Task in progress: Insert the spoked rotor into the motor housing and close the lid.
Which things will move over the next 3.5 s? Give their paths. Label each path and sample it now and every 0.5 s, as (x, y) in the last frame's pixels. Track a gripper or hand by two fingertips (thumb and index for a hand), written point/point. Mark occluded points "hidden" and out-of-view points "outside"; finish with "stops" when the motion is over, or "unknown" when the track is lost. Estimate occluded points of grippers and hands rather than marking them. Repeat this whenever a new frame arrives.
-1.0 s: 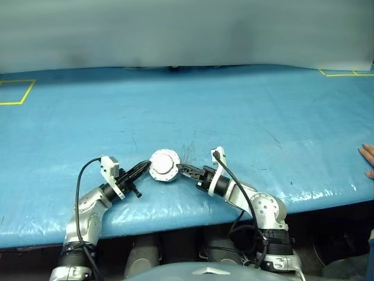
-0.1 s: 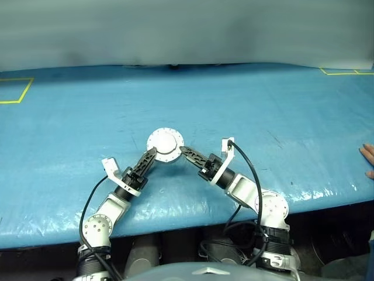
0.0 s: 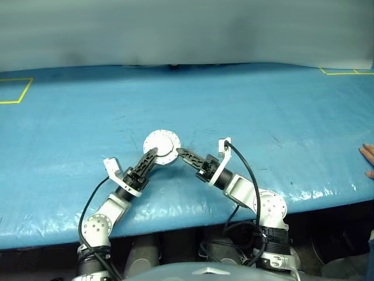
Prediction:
round silver motor housing: (162, 148) (153, 137) (145, 127) (136, 117) (129, 121) stops
left gripper: (157, 148)/(155, 158) (151, 134)/(150, 144) (145, 120)/(144, 130) (137, 107)/(137, 117) (126, 104)/(124, 116) (109, 112)/(94, 120) (172, 162)/(158, 143) (174, 166)/(161, 147)
right gripper: (176, 149)/(179, 155) (183, 143)/(185, 150) (189, 137)/(191, 144) (195, 133)/(196, 141) (196, 135)/(198, 143) (202, 135)/(215, 135) (205, 153)/(224, 140) (203, 152)/(221, 138)
human hand: (365, 173)/(359, 148) (366, 174)/(360, 149) (367, 175)/(360, 150) (366, 174)/(360, 150) outside (307, 272)/(305, 254) (316, 240)/(313, 232) (318, 245)/(316, 235)

